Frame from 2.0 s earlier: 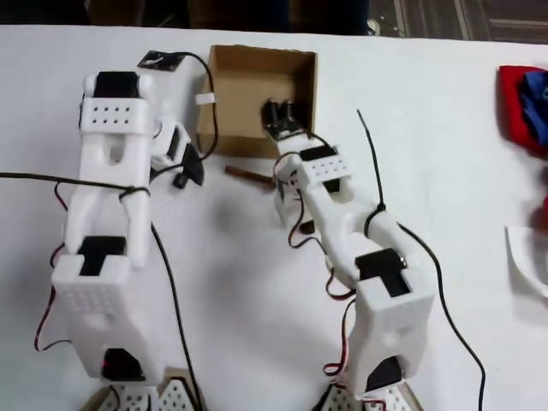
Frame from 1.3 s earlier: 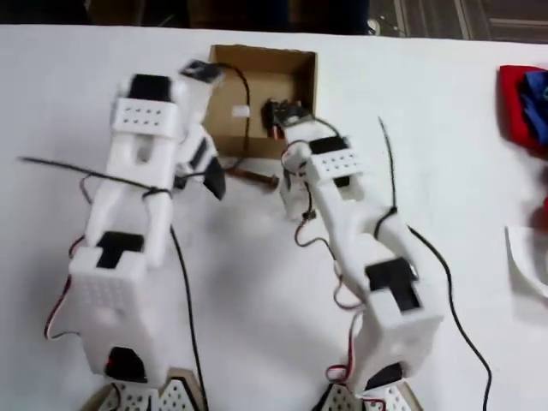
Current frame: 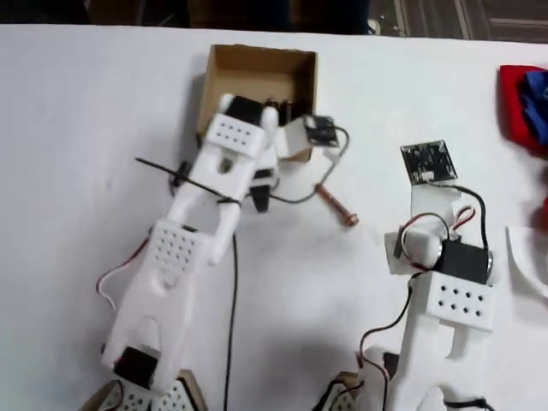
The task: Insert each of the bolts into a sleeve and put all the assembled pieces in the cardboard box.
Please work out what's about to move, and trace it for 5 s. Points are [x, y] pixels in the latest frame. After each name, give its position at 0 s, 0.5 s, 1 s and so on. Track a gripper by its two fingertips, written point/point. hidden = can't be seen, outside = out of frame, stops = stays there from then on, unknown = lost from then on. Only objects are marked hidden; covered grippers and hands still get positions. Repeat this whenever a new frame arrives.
copper bolt: hidden [251, 176] [245, 182] [227, 210] hidden hidden hidden hidden hidden hidden [202, 164]
left gripper: [243, 186]/[262, 212] [249, 170]/[256, 195] [247, 176]/[252, 189] [233, 201]/[240, 211] [215, 214]/[226, 224] [214, 209]/[224, 218] [196, 211]/[212, 224] [205, 209]/[225, 226] [207, 209]/[218, 218] [205, 183]/[215, 189] [202, 150]/[212, 154]
right gripper: [399, 247]/[413, 247] [401, 247]/[414, 247] [401, 247]/[414, 247] [397, 246]/[411, 246] [384, 242]/[398, 240] [383, 242]/[396, 240] [383, 242]/[396, 240] [383, 242]/[396, 240] [383, 242]/[396, 240] [380, 232]/[395, 230] [378, 220]/[392, 218]

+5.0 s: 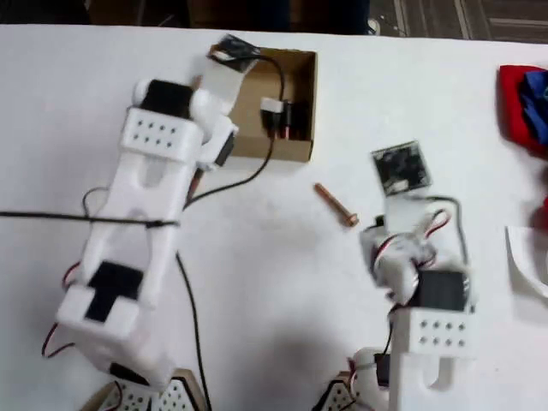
copper bolt: [202, 164] [205, 168] hidden hidden hidden hidden hidden hidden [287, 170] [288, 170] hidden
black sleeve: hidden hidden [313, 192] [290, 196] [290, 195] [291, 198] [291, 198] [291, 198] [292, 197] [298, 195] [303, 192]
left gripper: [202, 150]/[212, 154] [203, 152]/[214, 152] [218, 147]/[230, 149] [265, 149]/[277, 152] [272, 149]/[284, 152] [273, 154]/[285, 156] [274, 155]/[286, 156] [273, 153]/[285, 155] [276, 155]/[288, 157] [277, 153]/[289, 155] [278, 150]/[290, 153]
right gripper: [378, 220]/[392, 218] [318, 208]/[334, 203] [301, 190]/[321, 187] [279, 196]/[298, 189] [279, 195]/[298, 188] [280, 197]/[299, 190] [280, 197]/[299, 190] [280, 197]/[299, 190] [281, 196]/[301, 189] [286, 194]/[306, 187] [291, 191]/[311, 184]

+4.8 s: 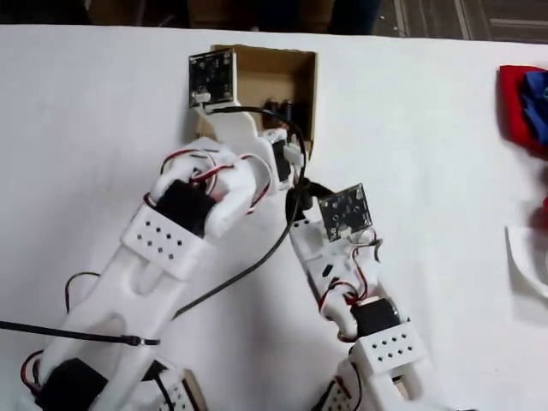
copper bolt: hidden hidden hidden hidden hidden [310, 165] [291, 102] [273, 73] [260, 93] [256, 108] [256, 114]
black sleeve: [302, 192] [303, 192] [304, 193] [304, 193] [307, 192] [315, 187] hidden hidden hidden hidden hidden
left gripper: [277, 151]/[289, 153] [280, 150]/[292, 152] [292, 165]/[304, 169] [293, 170]/[305, 173] [273, 164]/[288, 177] [215, 143]/[238, 152] [176, 181]/[197, 187] [153, 202]/[174, 207] stops
right gripper: [291, 191]/[311, 184] [292, 192]/[312, 185] [293, 192]/[313, 185] [293, 192]/[313, 185] [296, 190]/[316, 184] [301, 169]/[321, 165] [284, 104]/[301, 100] [266, 74]/[281, 70] [252, 93]/[267, 90] [249, 107]/[264, 104] [249, 113]/[264, 109]

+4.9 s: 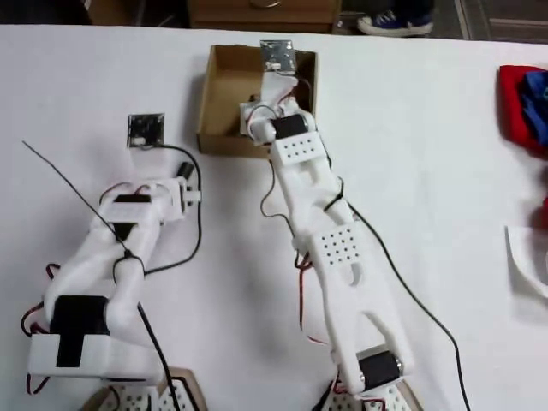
black sleeve: [182, 176] [182, 176] [182, 176] hidden hidden hidden hidden hidden hidden hidden [255, 205]
left gripper: [154, 200]/[175, 205] [147, 200]/[167, 204] [103, 201]/[123, 200] [22, 210]/[41, 201] [10, 214]/[29, 204] stops
right gripper: [249, 113]/[264, 110] [248, 111]/[267, 107] [229, 121]/[249, 113] [183, 164]/[196, 149] [167, 170]/[188, 162] [167, 172]/[190, 168] [170, 178]/[192, 174] [173, 177]/[192, 175] [175, 177]/[190, 174] [195, 180]/[209, 176] [232, 198]/[245, 192]

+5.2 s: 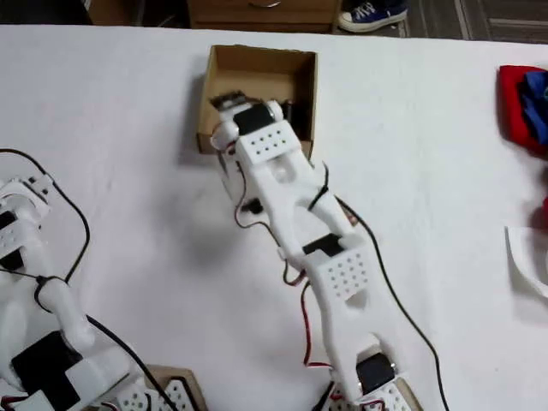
black sleeve: [255, 205] [268, 218] [267, 217] [285, 205] [300, 196] hidden hidden hidden hidden hidden hidden
left gripper: [11, 217]/[30, 206] [21, 214]/[39, 204] [29, 211]/[48, 201] [45, 206]/[65, 198] [83, 204]/[103, 200] [212, 211]/[228, 222] [275, 213]/[283, 234] [296, 207]/[296, 232] [317, 199]/[313, 224] [335, 193]/[326, 217] [338, 195]/[329, 215]
right gripper: [247, 209]/[261, 202] [260, 223]/[274, 216] [259, 220]/[273, 213] [278, 207]/[292, 202] [310, 196]/[325, 193] [403, 194]/[418, 195] [458, 217]/[472, 222] [477, 240]/[490, 246] [490, 249]/[502, 258] [498, 255]/[509, 265] [498, 255]/[509, 265]

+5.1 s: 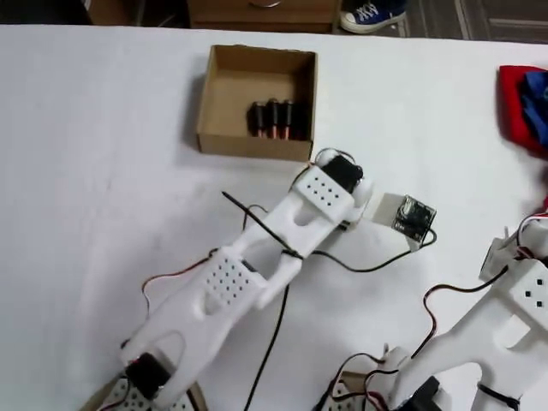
copper bolt: hidden hidden [296, 193] hidden hidden [252, 61] [229, 71] [229, 89] [250, 106] [278, 119] [312, 134]
black sleeve: hidden hidden hidden hidden hidden [357, 195] [348, 189] [335, 184] [316, 176] [319, 181] [320, 182]
left gripper: [338, 195]/[330, 215] [337, 201]/[332, 212] [307, 185]/[311, 196] [278, 144]/[287, 153] [265, 84]/[279, 89] [238, 32]/[262, 36] [212, 38]/[240, 43] [213, 59]/[239, 64] [236, 84]/[259, 88] [261, 94]/[287, 103] [295, 109]/[319, 119]
right gripper: [498, 255]/[509, 265] [498, 255]/[509, 265] [498, 255]/[509, 265] [447, 232]/[461, 237] [381, 218]/[398, 216] [346, 196]/[366, 192] [336, 190]/[357, 187] [324, 185]/[345, 182] [305, 176]/[325, 172] [307, 178]/[329, 175] [309, 180]/[330, 174]

